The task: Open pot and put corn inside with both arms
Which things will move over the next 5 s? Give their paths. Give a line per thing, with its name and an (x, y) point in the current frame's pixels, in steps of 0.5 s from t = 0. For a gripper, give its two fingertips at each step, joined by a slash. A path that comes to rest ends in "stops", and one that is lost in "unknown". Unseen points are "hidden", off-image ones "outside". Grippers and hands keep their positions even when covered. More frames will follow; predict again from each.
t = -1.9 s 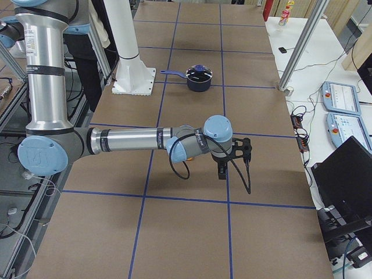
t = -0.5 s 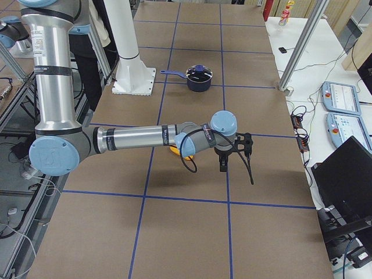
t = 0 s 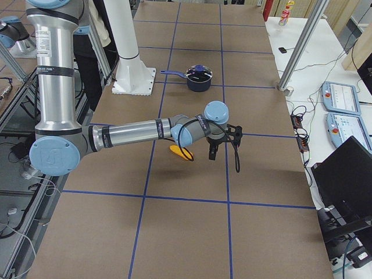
yellow corn cob: (182, 153) (182, 153) (182, 153) (182, 153) (182, 153) (182, 153) (182, 153) (182, 152) (183, 151) (184, 149) (187, 145)
robot's left gripper: (225, 2)/(225, 5) (220, 20)/(221, 23) (213, 33)/(214, 37) (208, 43)/(209, 48) (205, 53)/(206, 59) (203, 59)/(203, 65) (202, 62)/(202, 69) stops
robot's right gripper: (216, 139)/(213, 157) (204, 142)/(201, 159) (194, 142)/(190, 157) (189, 143)/(185, 157) (186, 144)/(182, 158) (186, 147)/(181, 161) (185, 147)/(181, 161) (186, 146)/(181, 159) (186, 146)/(181, 158) (187, 144)/(183, 153) (188, 143)/(185, 149)

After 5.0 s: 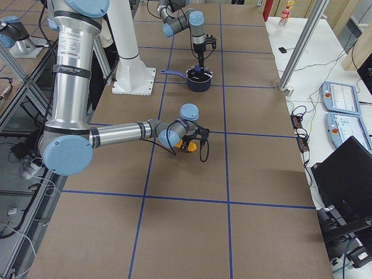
yellow corn cob: (187, 145) (192, 141) (197, 136) (201, 121) (205, 105) (207, 88) (203, 74) (199, 70) (198, 71) (198, 74) (198, 78)
glass lid with blue knob: (199, 73) (199, 72) (199, 71) (202, 63) (204, 55) (206, 51) hidden (207, 30) (203, 29) stops
robot's left gripper: (201, 64)/(201, 71) (199, 66)/(199, 73) (199, 68)/(199, 73) (200, 65)/(200, 70) (204, 51)/(203, 56) (207, 42)/(205, 46) (208, 34)/(206, 38) (208, 26)/(205, 29) (204, 24)/(201, 27) stops
robot's right gripper: (188, 143)/(185, 149) (195, 137)/(192, 143) (197, 135)/(194, 142) (201, 130)/(198, 136) (210, 108)/(207, 114) (210, 85)/(206, 90) (207, 71)/(204, 76) (200, 69)/(197, 73) (200, 70)/(197, 75) (199, 74)/(196, 78) (199, 75)/(196, 79)

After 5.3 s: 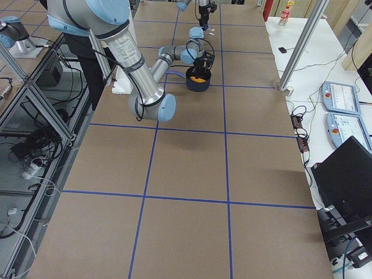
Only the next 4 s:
robot's left gripper: (205, 27)/(202, 30) (206, 27)/(203, 31) (208, 29)/(205, 33) (209, 30)/(206, 33) (209, 30)/(206, 33) (212, 24)/(208, 29) (220, 10)/(217, 15) outside/(218, 3) outside/(217, 0)
robot's right gripper: (200, 74)/(197, 78) (208, 66)/(202, 76) (216, 61)/(210, 71) (220, 58)/(214, 69) (223, 57)/(217, 68) (231, 64)/(226, 77) (240, 93)/(238, 108) (238, 126)/(238, 143) (229, 147)/(229, 165)

